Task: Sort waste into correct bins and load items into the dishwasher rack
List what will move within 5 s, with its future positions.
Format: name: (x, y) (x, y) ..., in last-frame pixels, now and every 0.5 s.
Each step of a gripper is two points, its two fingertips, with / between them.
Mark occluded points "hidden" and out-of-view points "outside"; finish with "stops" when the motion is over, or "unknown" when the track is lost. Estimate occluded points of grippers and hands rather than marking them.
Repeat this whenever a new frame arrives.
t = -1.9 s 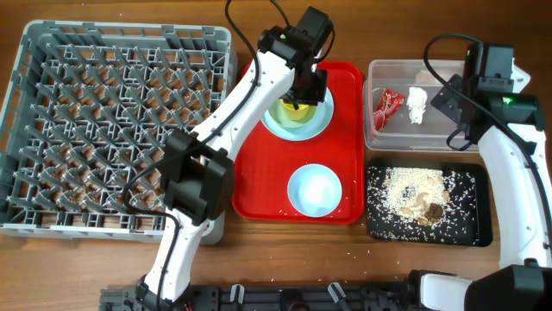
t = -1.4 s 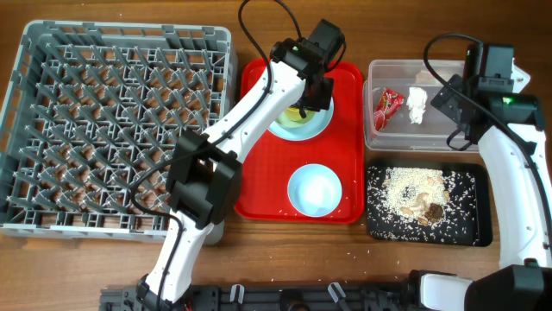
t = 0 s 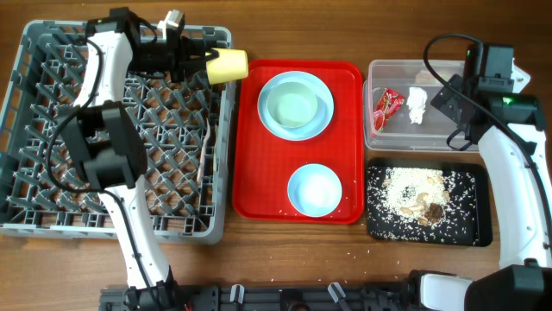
yellow cup: (227, 66) (205, 85) (203, 92) (202, 94) (200, 95) (198, 91) stops
pale green bowl: (292, 105) (292, 105) (292, 105) (292, 105) (292, 105) (292, 105) (292, 105) (292, 105) (292, 105) (289, 108) (268, 111)
robot's left gripper: (219, 57)/(219, 56) (193, 79)/(196, 70) (169, 65)/(171, 64) (225, 81)/(225, 81) (194, 89)/(194, 89) (188, 53)/(204, 46) (307, 102)/(318, 102) (320, 101)/(328, 103) (311, 109)/(318, 110) (309, 116)/(309, 116) (186, 72)/(186, 72)

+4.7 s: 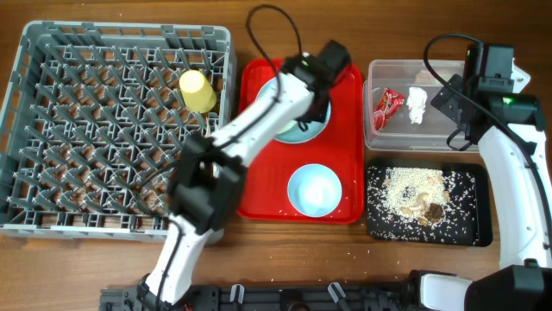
pale green bowl: (287, 110) (256, 112) (224, 114) (198, 127) (186, 147) stops
robot's left gripper: (301, 111)/(301, 111) (151, 88)/(151, 88) (169, 105)/(169, 105) (184, 113)/(184, 113) (145, 132)/(144, 113) (227, 135)/(235, 132) (329, 199)/(340, 206) (328, 197)/(338, 203) (330, 201)/(339, 206) (344, 203)/(350, 207) (339, 207)/(345, 211)

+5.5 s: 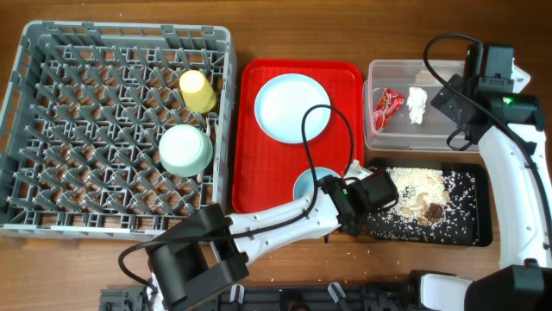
light blue bowl: (319, 193) (245, 136) (151, 66) (149, 84) (146, 103) (147, 107) stops
light blue plate: (292, 108) (292, 108) (292, 108) (292, 108) (292, 108) (292, 108) (292, 108) (292, 108) (292, 108) (292, 108) (304, 136)
robot's left gripper: (340, 211)/(344, 213) (326, 170)/(326, 170) (140, 57)/(140, 57) (126, 75)/(123, 70) (92, 87)/(78, 64) (150, 97)/(150, 97) (129, 100)/(129, 100) (145, 107)/(145, 107) (137, 89)/(144, 85) (274, 103)/(274, 103) (312, 146)/(312, 146)

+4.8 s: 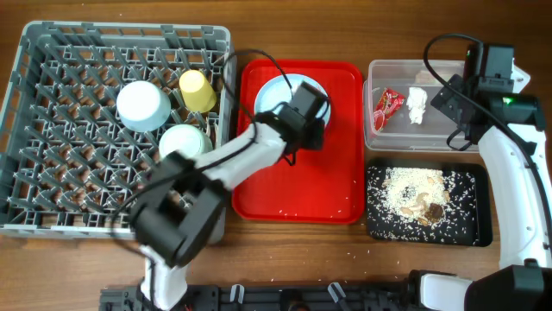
light blue plate: (292, 108) (314, 161) (316, 165) (315, 165) (311, 164) (308, 163) (306, 162) (274, 148) (185, 106) (95, 65) (109, 110)
robot's left gripper: (310, 131)/(311, 131) (333, 194)/(333, 194) (263, 138)/(282, 136) (282, 157)/(288, 158) (280, 152)/(286, 153) (275, 151)/(280, 152) (262, 138)/(272, 139) (266, 151)/(273, 152) (220, 104)/(220, 104) (49, 103)/(49, 103) (80, 110)/(80, 110)

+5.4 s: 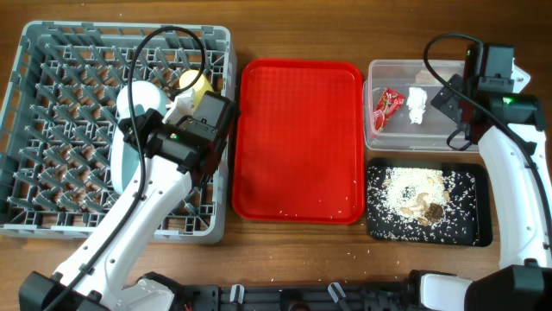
light blue plate: (128, 154) hidden hidden (122, 166) hidden hidden hidden (116, 150) stops
robot's left gripper: (122, 125)/(122, 125) (125, 134)/(132, 136) (128, 137)/(155, 140) (104, 144)/(134, 137) (111, 144)/(139, 135) (109, 152)/(147, 138) (97, 147)/(143, 125) (113, 146)/(133, 136) (127, 145)/(170, 122) stops
robot's right gripper: (453, 98)/(493, 127) (453, 98)/(493, 126) (453, 98)/(493, 126) (453, 98)/(493, 126) (453, 98)/(493, 126) (453, 98)/(493, 126) (453, 97)/(493, 126) (453, 97)/(493, 126) (453, 97)/(493, 126) (433, 87)/(478, 114) (460, 139)/(505, 143)

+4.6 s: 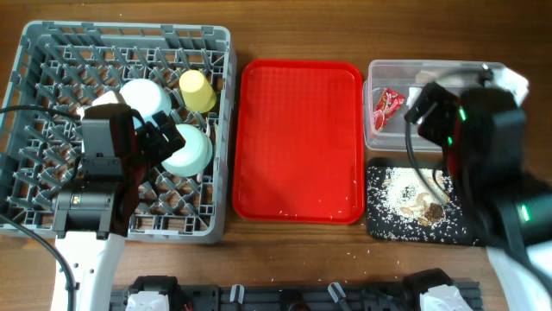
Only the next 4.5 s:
robot's left gripper: (128, 145)/(170, 122) (128, 145)/(170, 122) (128, 145)/(170, 122) (128, 145)/(170, 122) (125, 153)/(168, 129) (123, 161)/(166, 160) (151, 159)/(187, 157) (144, 163)/(191, 166) stops
robot's right gripper: (427, 88)/(476, 114) (444, 144)/(492, 140) (389, 160)/(435, 156) (404, 157)/(450, 158) stops

